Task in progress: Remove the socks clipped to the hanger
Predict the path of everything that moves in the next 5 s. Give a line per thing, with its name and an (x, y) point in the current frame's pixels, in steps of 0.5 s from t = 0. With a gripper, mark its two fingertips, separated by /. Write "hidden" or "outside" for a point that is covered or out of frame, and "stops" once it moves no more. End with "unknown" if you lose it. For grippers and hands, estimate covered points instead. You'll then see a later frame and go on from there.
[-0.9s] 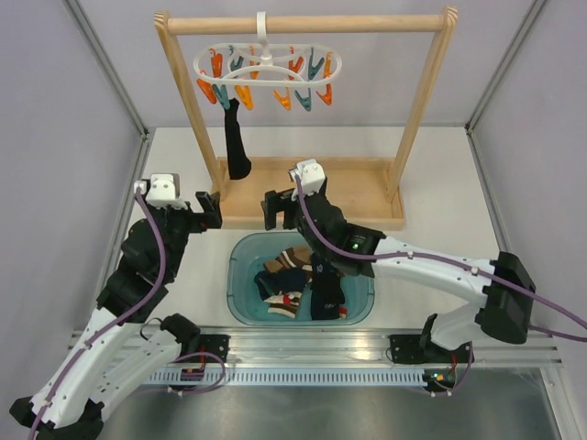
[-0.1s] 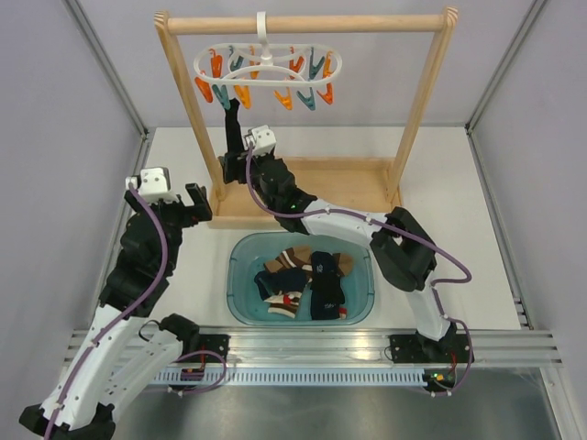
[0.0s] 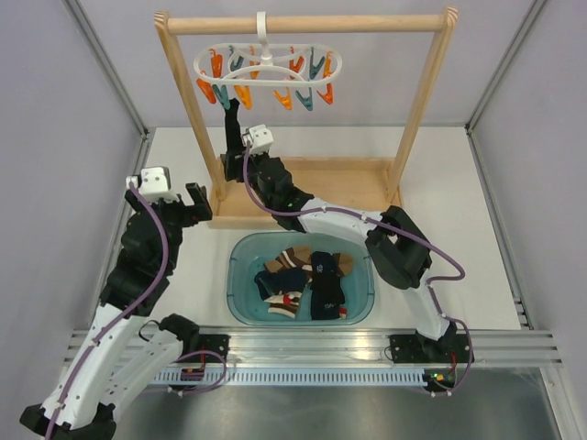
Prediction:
black sock: (235, 141) (236, 140) (239, 142) (243, 143) (246, 144) (247, 142) (248, 143) (254, 163) (260, 173) (264, 176) (291, 193)
robot's left gripper: (165, 191)/(203, 187) (168, 191)/(205, 187) (187, 189)/(223, 190) (205, 118)/(241, 119) (210, 111)/(244, 108) (214, 104)/(243, 100) (222, 98)/(243, 94) (233, 98)/(239, 96) (232, 97)/(240, 95) (220, 109)/(251, 103) (210, 144)/(241, 140)
robot's right gripper: (221, 155)/(242, 147) (234, 156)/(234, 156) (245, 148)/(245, 148) (248, 148)/(248, 148) (246, 151)/(246, 151) (248, 149)/(248, 149) (250, 153)/(250, 153) (252, 154)/(252, 154) (252, 155)/(252, 155) (255, 161)/(255, 161) (278, 175)/(278, 175)

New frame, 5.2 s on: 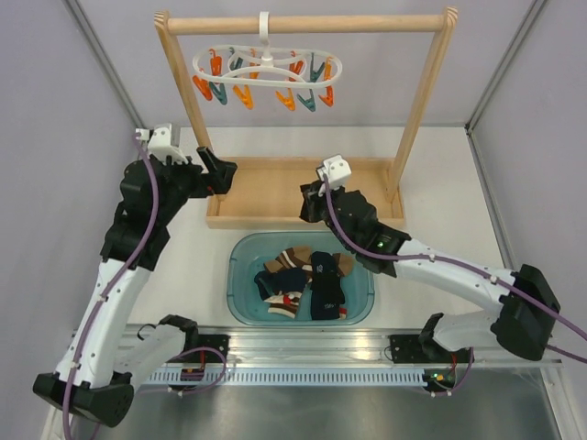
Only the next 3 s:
black sock: (311, 203) (329, 238) (303, 275) stops
robot's left gripper: (203, 167)/(234, 164) (205, 188)/(235, 188) (203, 189)/(234, 190) (201, 189)/(232, 189) (199, 190)/(231, 190) (197, 190)/(228, 189) (192, 189)/(225, 187)
robot's right gripper: (304, 188)/(304, 188) (317, 235)/(317, 235) (296, 272)/(296, 272) (284, 274)/(313, 259) (298, 249)/(330, 238) (369, 198)/(403, 200) (384, 199)/(417, 203)

